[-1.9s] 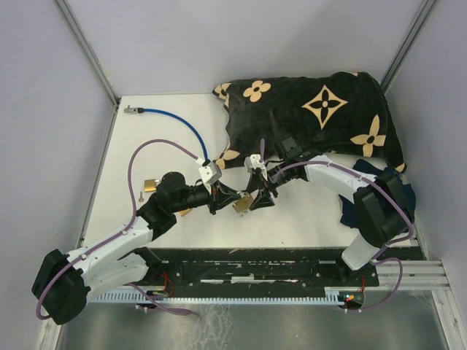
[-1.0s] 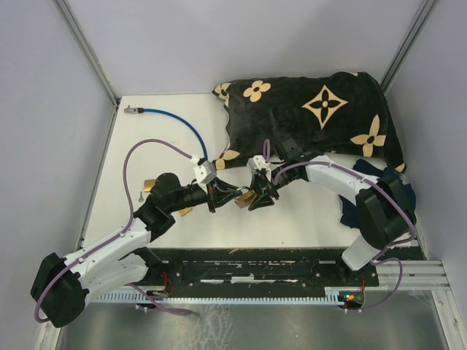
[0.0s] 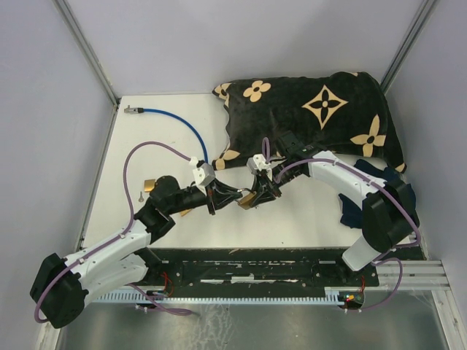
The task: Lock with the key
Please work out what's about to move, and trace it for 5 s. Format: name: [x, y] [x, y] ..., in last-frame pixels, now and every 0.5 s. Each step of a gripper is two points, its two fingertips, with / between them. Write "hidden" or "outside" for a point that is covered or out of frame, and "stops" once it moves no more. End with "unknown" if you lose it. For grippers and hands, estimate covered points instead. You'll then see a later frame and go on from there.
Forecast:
large brass padlock with keys: [247, 198] [250, 200] [250, 200] [251, 202] [252, 203] [254, 206] [253, 209] [251, 213] stops
robot's left gripper: [241, 192]/[242, 193] [241, 187]/[244, 196] [226, 186]/[238, 204] [227, 184]/[239, 201] [228, 187]/[239, 204] [229, 187]/[240, 206] [228, 188]/[240, 208] [226, 191]/[237, 211] [226, 191]/[237, 211] [232, 199]/[239, 214] [237, 203]/[243, 215]
robot's right gripper: [250, 204]/[248, 200] [254, 205]/[253, 202] [256, 205]/[255, 201] [258, 206]/[256, 203] [259, 206]/[258, 203] [261, 209]/[259, 205] [260, 210]/[259, 207] [258, 217]/[256, 214] stops

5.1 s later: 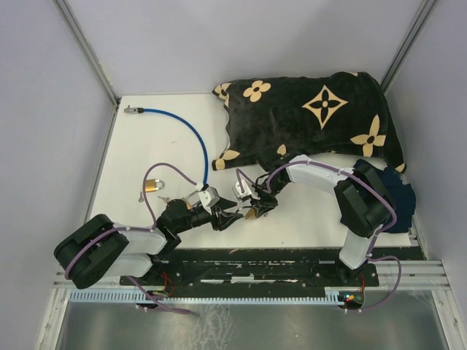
large brass padlock with keys: [250, 213] [249, 212] [248, 213] [247, 214] [244, 215] [242, 215] [244, 214] [244, 215] [244, 214] [244, 208] [245, 204]
robot's left gripper: [238, 204]/[243, 214] [240, 210]/[241, 211] [241, 211]/[242, 212] [238, 212]/[239, 213] [235, 212]/[236, 213] [236, 211]/[236, 212] [239, 210]/[240, 211] [240, 212]/[240, 213] [226, 197]/[236, 212] [227, 207]/[236, 222] [240, 200]/[247, 212]
robot's right gripper: [256, 215]/[254, 212] [255, 215]/[253, 212] [255, 216]/[254, 212] [252, 218]/[251, 214] [248, 220]/[246, 216] [246, 220]/[245, 217] [248, 220]/[246, 217] [249, 220]/[248, 217] [249, 219]/[248, 216] [250, 213]/[249, 210] [248, 209]/[247, 206]

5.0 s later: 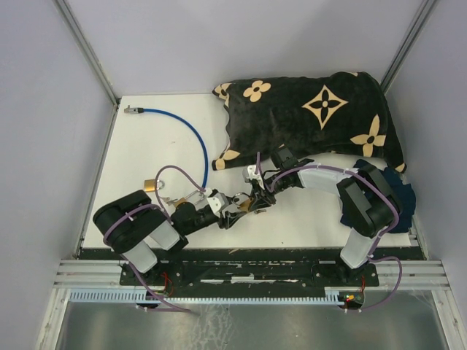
large brass padlock with keys: [245, 204] [246, 204] [247, 206] [245, 214] [247, 214] [249, 211] stops
robot's left gripper: [240, 200]/[247, 212] [244, 206]/[247, 211] [247, 211]/[248, 212] [240, 218]/[241, 219] [241, 216]/[241, 217] [241, 215]/[242, 217] [240, 204]/[247, 222] [248, 202]/[253, 217] [254, 212]/[255, 214] [248, 214]/[248, 217] [247, 214]/[248, 216]
robot's right gripper: [248, 209]/[247, 206] [249, 210]/[248, 206] [250, 212]/[249, 208] [256, 211]/[250, 198] [248, 210]/[244, 201] [245, 206]/[245, 206] [253, 201]/[253, 201] [255, 202]/[255, 202] [256, 201]/[256, 201] [259, 201]/[259, 201] [261, 200]/[261, 200]

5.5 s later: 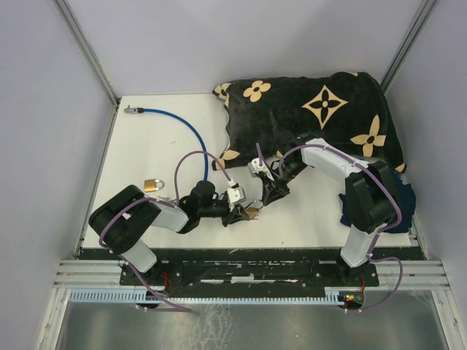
large brass padlock with keys: [252, 211] [252, 210] [252, 210] [252, 209] [252, 209] [252, 210] [250, 211] [248, 211] [246, 211] [243, 212] [239, 211]
robot's right gripper: [264, 205]/[263, 203] [267, 201]/[264, 191] [261, 205]/[259, 200] [259, 201]/[259, 201] [260, 201]/[260, 201] [260, 202]/[260, 202] [258, 204]/[258, 204] [255, 206]/[255, 206] [250, 208]/[250, 208] [247, 211]/[247, 211] [239, 205]/[239, 204]

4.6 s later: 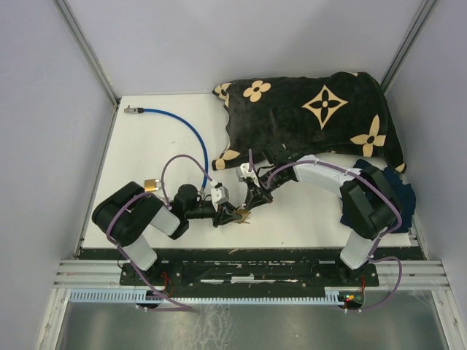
large brass padlock with keys: [242, 212] [240, 211] [233, 197] [201, 167] [163, 161] [160, 157] [157, 155] [157, 155] [157, 155] hidden [157, 155]
robot's left gripper: [242, 213]/[242, 217] [240, 211]/[241, 214] [237, 203]/[238, 206] [197, 163]/[200, 164] [163, 165]/[165, 162] [154, 151]/[159, 145] [140, 145]/[147, 138] [136, 139]/[146, 131] [155, 138]/[168, 131] [178, 155]/[193, 154] [189, 174]/[201, 173]
robot's right gripper: [245, 211]/[245, 211] [242, 211]/[241, 204] [259, 188]/[258, 172] [261, 193]/[260, 179] [262, 195]/[262, 181] stops

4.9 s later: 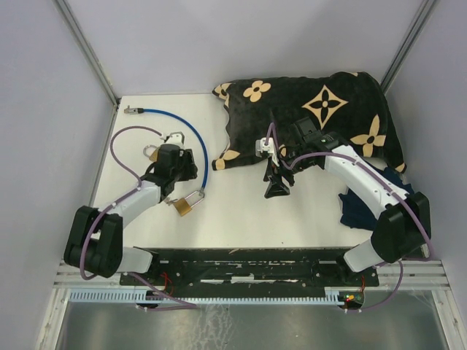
blue cable lock: [185, 123] [185, 123] [186, 123] [187, 124] [193, 124] [203, 125] [210, 128] [216, 127] [221, 124] stops
robot's left gripper: [185, 170]/[196, 169] [196, 175]/[207, 175] [200, 175]/[206, 176] [206, 176]/[206, 176] [212, 163]/[212, 163] [222, 164]/[222, 164] [226, 165]/[226, 165] [231, 162]/[231, 162] [244, 163]/[244, 163] stops
robot's right gripper: [265, 196]/[264, 181] [265, 197]/[264, 182] [265, 197]/[264, 182] [265, 197]/[264, 182] [265, 197]/[265, 182] [265, 200]/[264, 185] [263, 200]/[261, 185] [257, 197]/[256, 182] [244, 179]/[247, 170] [242, 173]/[245, 168] [241, 173]/[244, 169]

